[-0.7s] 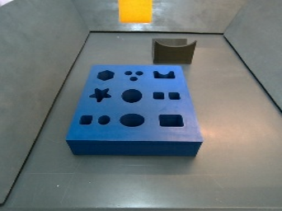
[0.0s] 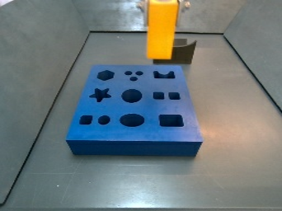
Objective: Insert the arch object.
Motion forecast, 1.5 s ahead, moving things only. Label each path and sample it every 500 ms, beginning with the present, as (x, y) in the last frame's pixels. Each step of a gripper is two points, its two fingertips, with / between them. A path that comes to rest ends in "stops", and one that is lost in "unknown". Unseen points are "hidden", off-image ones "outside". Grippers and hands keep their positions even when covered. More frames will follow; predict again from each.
yellow arch block: (161, 29) (162, 47) (166, 56) (167, 67)
robot gripper: (146, 26)/(177, 26) (149, 44)/(176, 44) (153, 56)/(180, 56) (155, 68)/(180, 68)

